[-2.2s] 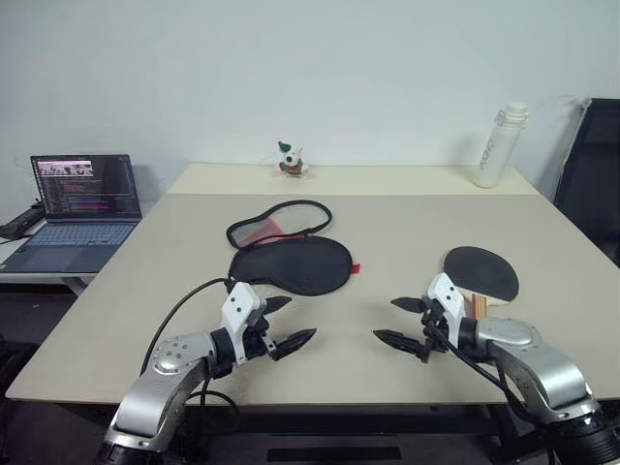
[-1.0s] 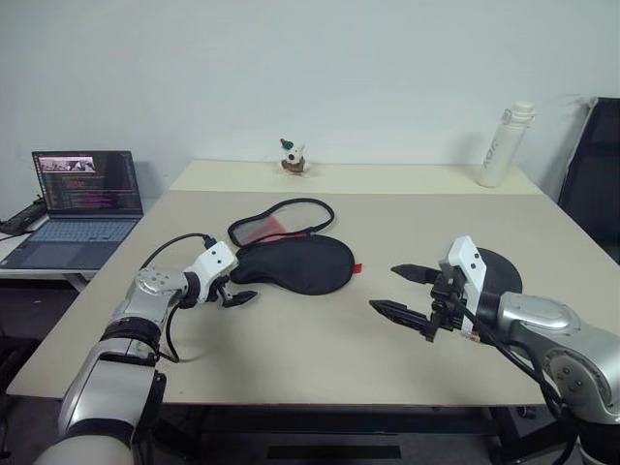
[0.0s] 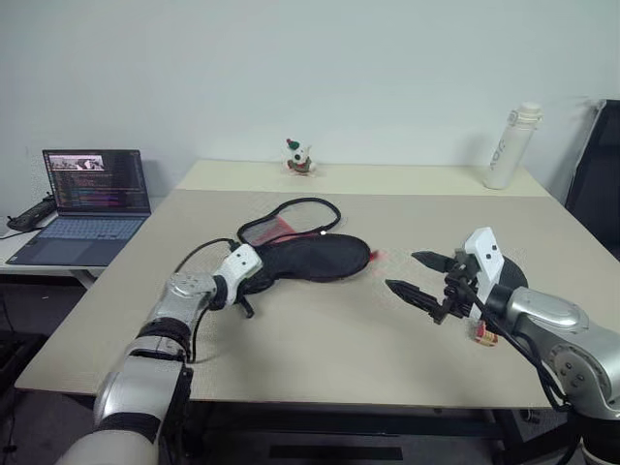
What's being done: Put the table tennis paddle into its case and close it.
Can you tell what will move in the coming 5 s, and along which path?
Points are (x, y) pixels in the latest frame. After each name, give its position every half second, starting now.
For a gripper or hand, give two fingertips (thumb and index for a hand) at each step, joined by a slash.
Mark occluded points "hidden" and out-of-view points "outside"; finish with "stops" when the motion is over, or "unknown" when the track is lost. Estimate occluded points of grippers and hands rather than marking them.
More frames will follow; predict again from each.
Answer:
black and red paddle case: (301, 244) (327, 250) (349, 258) (349, 258) (347, 255) (344, 268) (340, 285) (349, 288) (361, 279) (364, 277) (366, 278)
table tennis paddle: (490, 290) (485, 288) (477, 284) (477, 283) (476, 282) (476, 282) (476, 282) (470, 280) stops
left gripper: (270, 274)/(274, 280) (293, 279)/(299, 291) (306, 283)/(315, 300) (279, 268)/(289, 283) (277, 265)/(288, 280) (280, 267)/(291, 284) (284, 271)/(295, 289) (289, 274)/(299, 292) (296, 276)/(306, 294) (310, 276)/(320, 296) (325, 272)/(334, 294)
right gripper: (411, 254)/(385, 281) (416, 268)/(389, 290) (416, 286)/(387, 303) (368, 289)/(345, 304) (336, 274)/(326, 282) (343, 291)/(338, 298) (360, 318)/(356, 325) (389, 318)/(386, 324) (418, 298)/(414, 304) (427, 291)/(423, 296) (436, 264)/(433, 275)

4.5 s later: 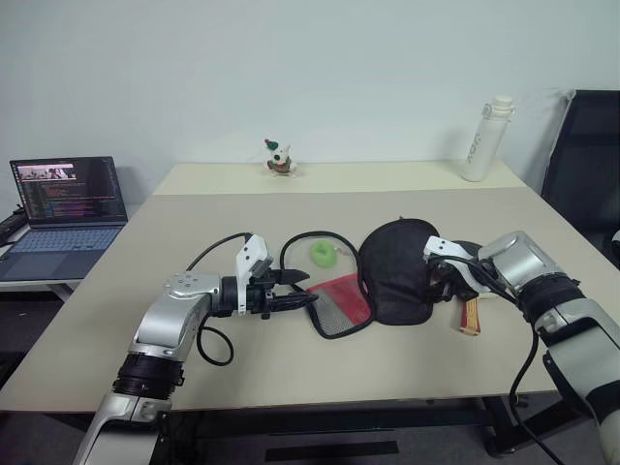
table tennis paddle: (469, 279) (471, 279) (472, 279) (470, 278) (467, 275) (480, 256) (428, 234) (401, 253) (402, 260) stops
left gripper: (310, 276)/(320, 296) (325, 272)/(334, 294) (341, 265)/(347, 289) (348, 260)/(353, 285) (344, 260)/(351, 284) (326, 258)/(335, 281) (324, 258)/(332, 281) (318, 255)/(326, 278) (317, 259)/(325, 281) (306, 266)/(314, 284) (279, 283)/(281, 286)
right gripper: (427, 291)/(423, 296) (436, 264)/(433, 275) (454, 272)/(442, 280) (469, 290)/(450, 294) (470, 291)/(455, 294) (487, 279)/(473, 282) (441, 259)/(426, 262) (413, 274)/(398, 277) (415, 277)/(398, 282) (424, 268)/(398, 280) (426, 239)/(397, 261)

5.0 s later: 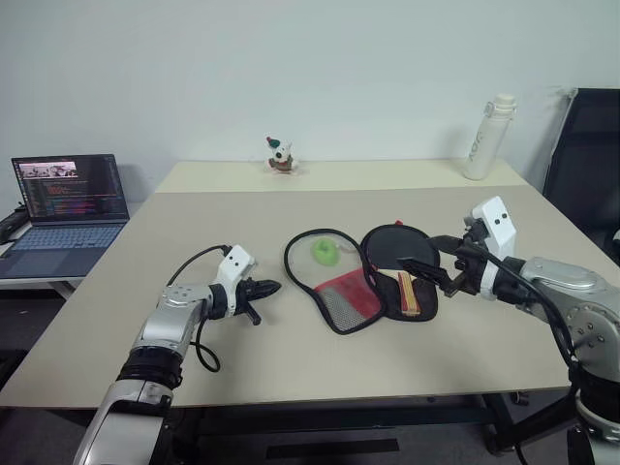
black and red paddle case: (365, 276) (369, 273) (387, 268) (402, 267) (403, 268) (396, 269) (382, 270) (358, 288) (347, 308) (348, 323) (352, 330)
table tennis paddle: (402, 263) (405, 263) (404, 263) (402, 263) (403, 263) (396, 263) (382, 264) (359, 281) (348, 300) (349, 313) (352, 320)
green plush zipper charm: (325, 251) (329, 250) (328, 250) (325, 251) (327, 251) (320, 253) (310, 254) (302, 257) (299, 261) (300, 268) (302, 269)
left gripper: (279, 283)/(281, 286) (312, 278)/(314, 281) (373, 249)/(376, 252) (381, 237)/(383, 240) (335, 251)/(337, 254) (318, 253)/(319, 256) (309, 266)/(310, 269) (307, 288)/(308, 291) (310, 303)/(310, 306) (311, 311)/(311, 316) (307, 309)/(308, 312)
right gripper: (426, 239)/(397, 261) (423, 253)/(397, 281) (438, 260)/(413, 289) (460, 257)/(430, 277) (439, 269)/(421, 278) (413, 278)/(406, 283) (395, 281)/(390, 287) (368, 301)/(363, 307) (358, 321)/(354, 327) (363, 335)/(360, 342) (384, 326)/(371, 343)

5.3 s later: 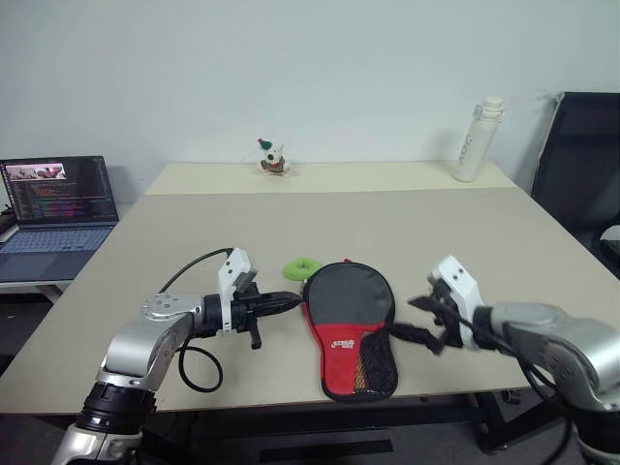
green plush zipper charm: (302, 269) (306, 268) (305, 268) (305, 266) (300, 261) (291, 255) (298, 241) hidden hidden hidden hidden
left gripper: (301, 296)/(302, 300) (271, 264)/(294, 283) (290, 249)/(314, 265) (295, 260)/(313, 271) (295, 259)/(305, 267) (289, 256)/(295, 260) (312, 244)/(318, 248) (356, 245)/(361, 249) (380, 258)/(384, 263) (371, 260)/(377, 270) (330, 265)/(339, 277)
right gripper: (407, 302)/(384, 328) (359, 284)/(335, 307) (346, 303)/(322, 326) (349, 302)/(324, 324) (346, 302)/(323, 323) (343, 303)/(319, 323) (341, 316)/(316, 336) (339, 335)/(312, 354) (338, 342)/(312, 360) (338, 336)/(311, 354) (370, 300)/(343, 312)
human hand: outside outside outside outside outside outside outside (4, 193)/(11, 199) (15, 202)/(21, 215) outside outside

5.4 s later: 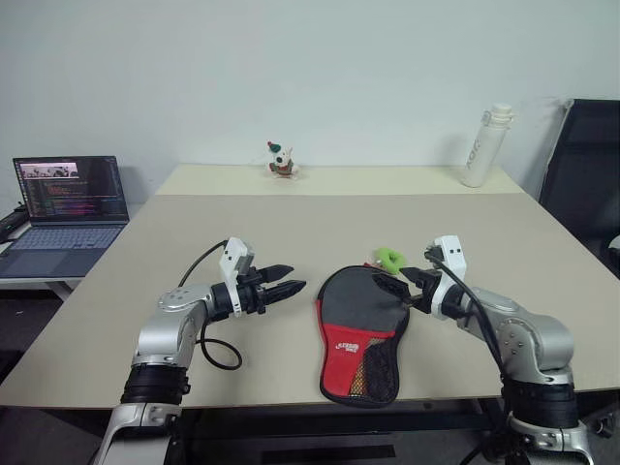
black and red paddle case: (361, 334) (358, 334) (355, 334) (355, 334) (356, 335) (357, 335) (357, 335) (358, 335) (366, 338) (376, 341) (380, 353)
table tennis paddle: (362, 324) (359, 324) (356, 324) (356, 324) (357, 325) (358, 325) (358, 325) (359, 325) (368, 327) (378, 331) (382, 342)
green plush zipper charm: (389, 261) (385, 261) (383, 261) (383, 260) (384, 260) (385, 258) (384, 255) (389, 250) (418, 299) (452, 361) (440, 402)
left gripper: (294, 268)/(307, 283) (298, 264)/(311, 279) (310, 263)/(323, 279) (335, 277)/(346, 296) (335, 294)/(345, 313) (338, 294)/(347, 315) (347, 293)/(356, 315) (358, 292)/(368, 314) (370, 293)/(379, 316) (382, 295)/(391, 318) (382, 296)/(392, 317)
right gripper: (398, 269)/(372, 276) (393, 279)/(365, 287) (390, 278)/(364, 289) (413, 262)/(387, 273) (397, 242)/(371, 252) (391, 248)/(376, 264) (384, 251)/(377, 264) (388, 248)/(383, 260) (421, 300)/(415, 312) (461, 367)/(453, 376) (454, 401)/(446, 417)

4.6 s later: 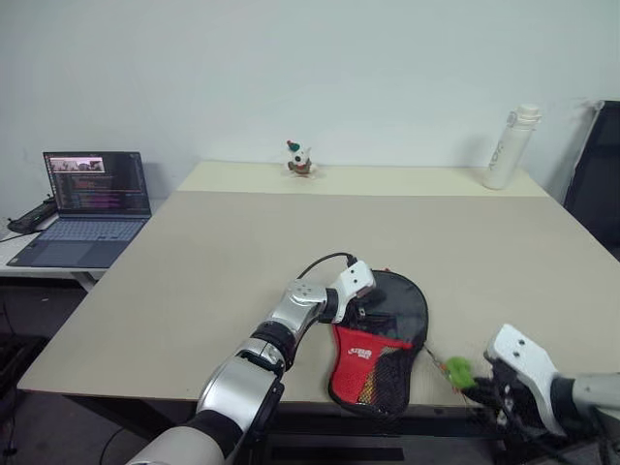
black and red paddle case: (378, 342) (378, 352) (371, 350) (369, 349) (365, 349) (357, 334) (353, 329) stops
table tennis paddle: (380, 331) (380, 342) (373, 340) (371, 338) (367, 338) (358, 324) (353, 319) stops
green plush zipper charm: (459, 374) (436, 397) (423, 381) (421, 381) (417, 379) (416, 361) (418, 353) stops
left gripper: (385, 295)/(393, 319) (378, 294)/(388, 316) (351, 288)/(360, 310) (312, 284)/(322, 304) (312, 294)/(318, 319) (312, 295)/(319, 321) (321, 293)/(327, 319) (333, 289)/(340, 314) (351, 292)/(356, 316) (360, 299)/(365, 322) (360, 299)/(366, 323)
right gripper: (469, 381)/(461, 389) (453, 391)/(444, 410) (445, 345)/(431, 368) (436, 302)/(409, 312) (408, 297)/(396, 301) (391, 278)/(384, 283) (387, 265)/(375, 273) (393, 259)/(373, 271) (421, 293)/(397, 312) (433, 327)/(411, 347) (423, 331)/(410, 346)

